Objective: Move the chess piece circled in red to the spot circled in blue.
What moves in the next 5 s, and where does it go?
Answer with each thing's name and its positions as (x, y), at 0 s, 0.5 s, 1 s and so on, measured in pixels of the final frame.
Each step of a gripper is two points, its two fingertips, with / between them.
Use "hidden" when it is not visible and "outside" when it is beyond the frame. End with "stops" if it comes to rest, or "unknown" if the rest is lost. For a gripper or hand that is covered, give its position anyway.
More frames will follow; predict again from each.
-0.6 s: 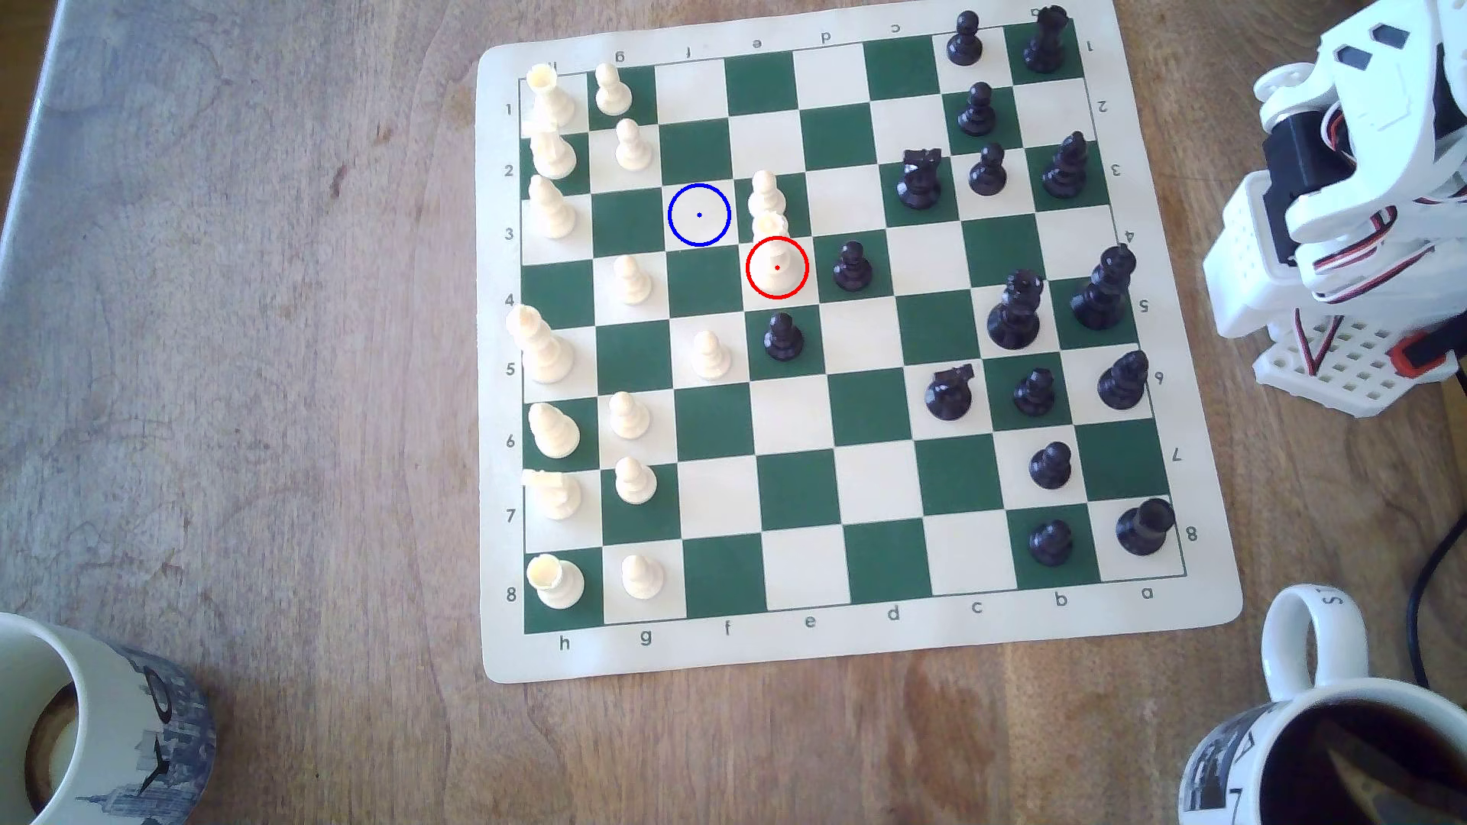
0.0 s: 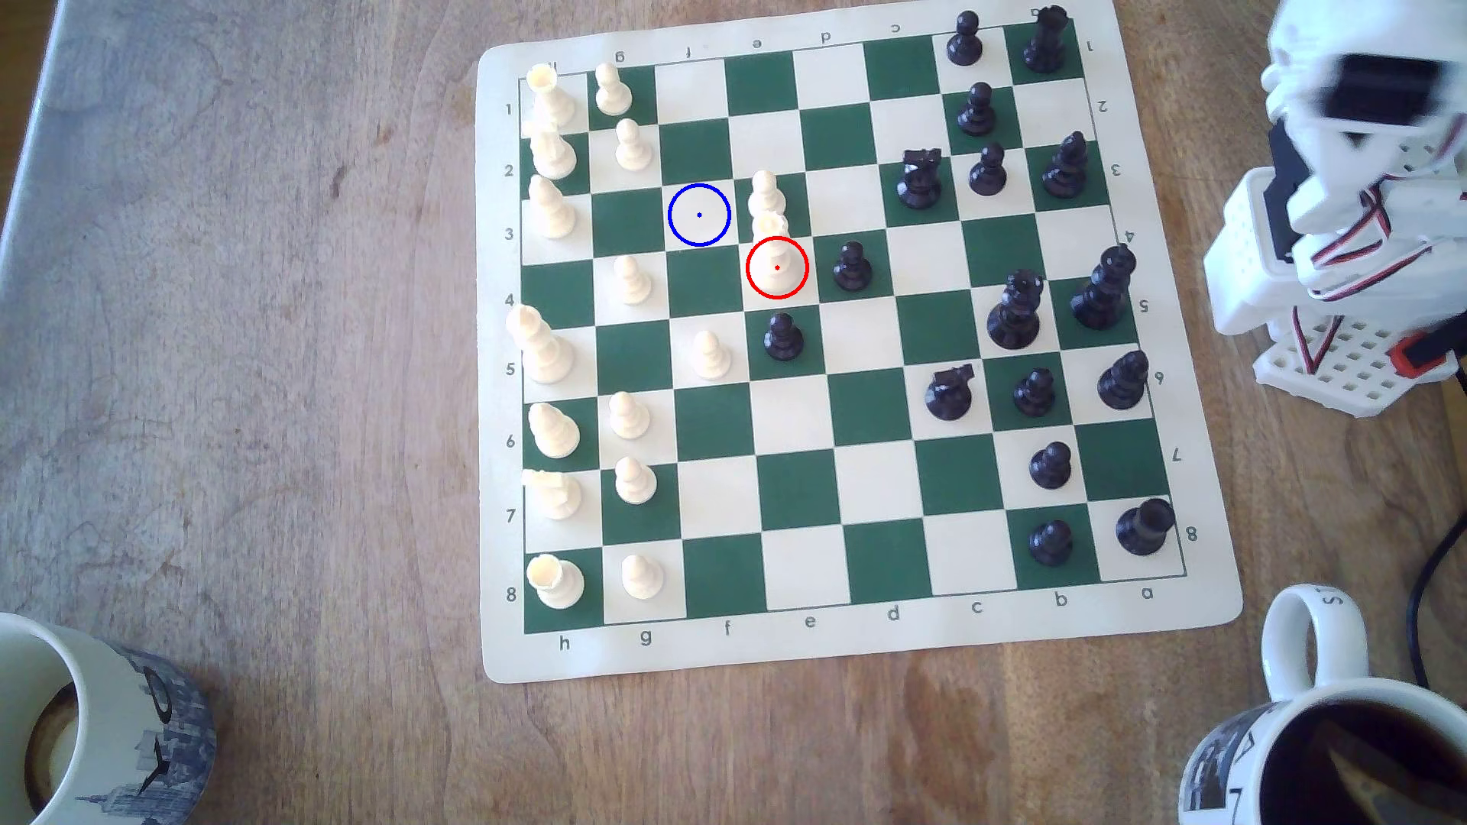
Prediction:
gripper: outside (872, 8)/(871, 9) (799, 140)/(801, 142) (787, 191)/(823, 202) (767, 196)/(807, 207) (750, 210)/(792, 220) (756, 237)/(797, 245) (735, 236)/(773, 244) (736, 238)/(774, 245) (745, 240)/(779, 246) (746, 239)/(765, 243)

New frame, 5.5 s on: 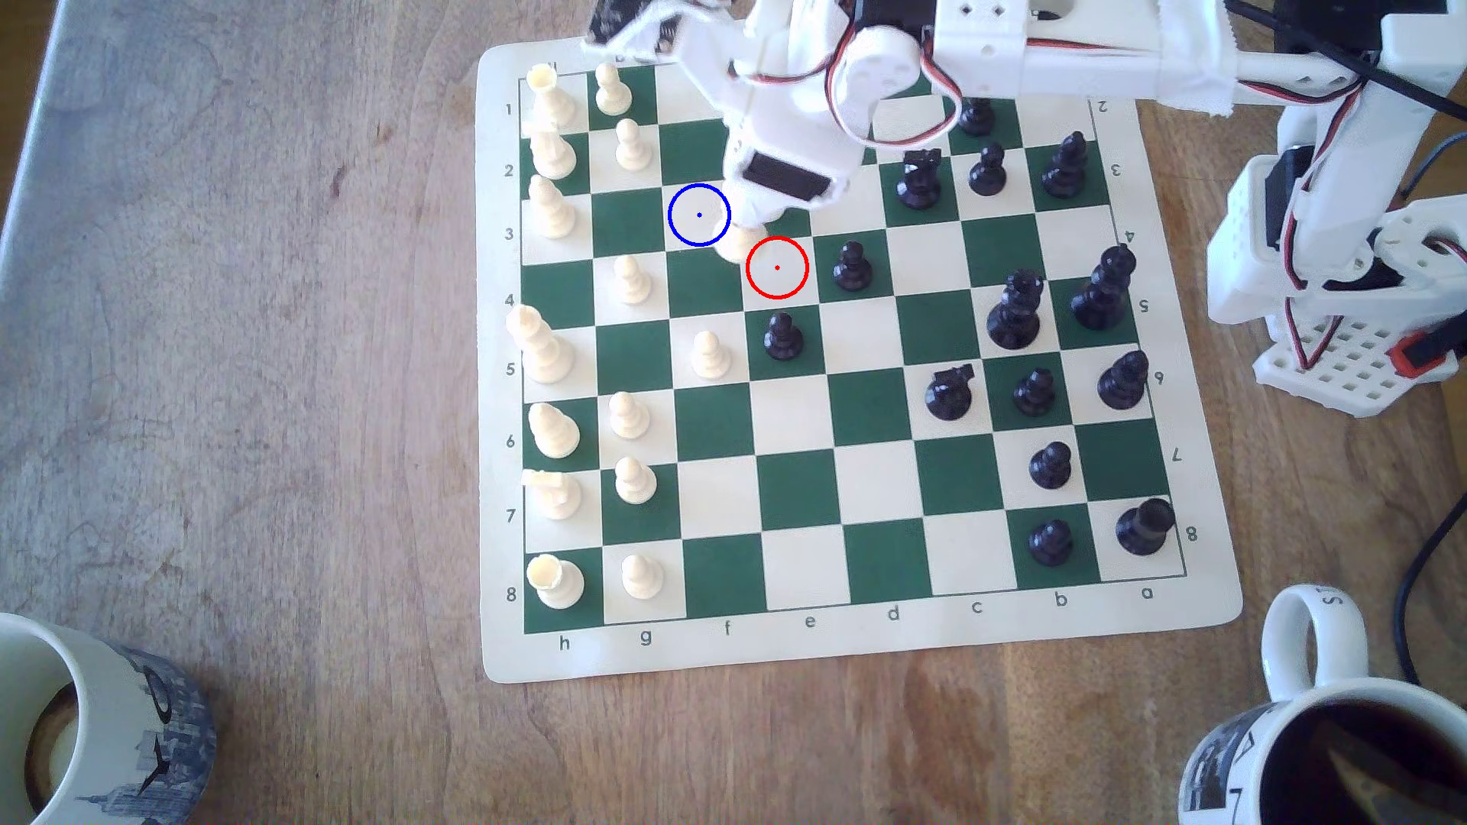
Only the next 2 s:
white chess queen: (738, 225) (697, 199) stops
gripper: (716, 205)/(736, 209) (680, 173)/(699, 178) (678, 182)/(697, 188) (666, 183)/(685, 188) (681, 190)/(735, 205)

